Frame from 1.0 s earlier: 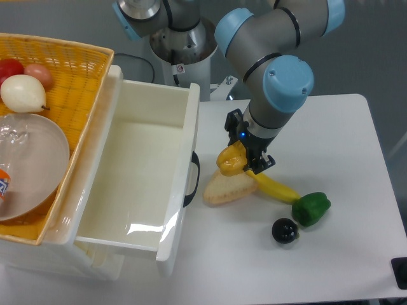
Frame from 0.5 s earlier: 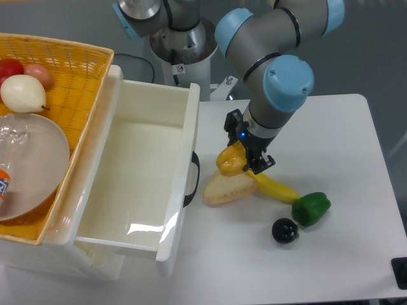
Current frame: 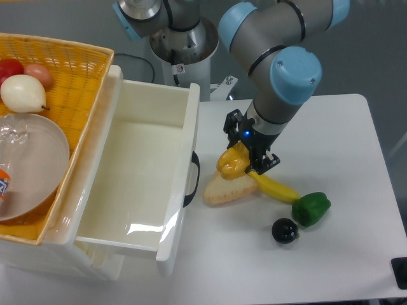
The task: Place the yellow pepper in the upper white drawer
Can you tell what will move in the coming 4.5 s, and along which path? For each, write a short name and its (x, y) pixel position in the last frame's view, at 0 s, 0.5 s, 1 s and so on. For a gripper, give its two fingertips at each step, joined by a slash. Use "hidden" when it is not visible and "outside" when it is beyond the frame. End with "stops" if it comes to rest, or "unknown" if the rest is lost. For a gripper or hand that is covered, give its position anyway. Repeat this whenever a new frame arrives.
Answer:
yellow pepper: (234, 161) (236, 158) (218, 142) (200, 127) (180, 118) (163, 119) (158, 135) (158, 163) (150, 216) (151, 215)
gripper: (242, 162)/(239, 158) (240, 161)/(236, 157) (244, 143)/(239, 140) (214, 127)/(208, 123) (180, 118)/(174, 114) (166, 120)/(160, 116) (164, 131)/(154, 124) (171, 143)/(138, 117) (171, 143)/(136, 115) (207, 150)/(172, 125)

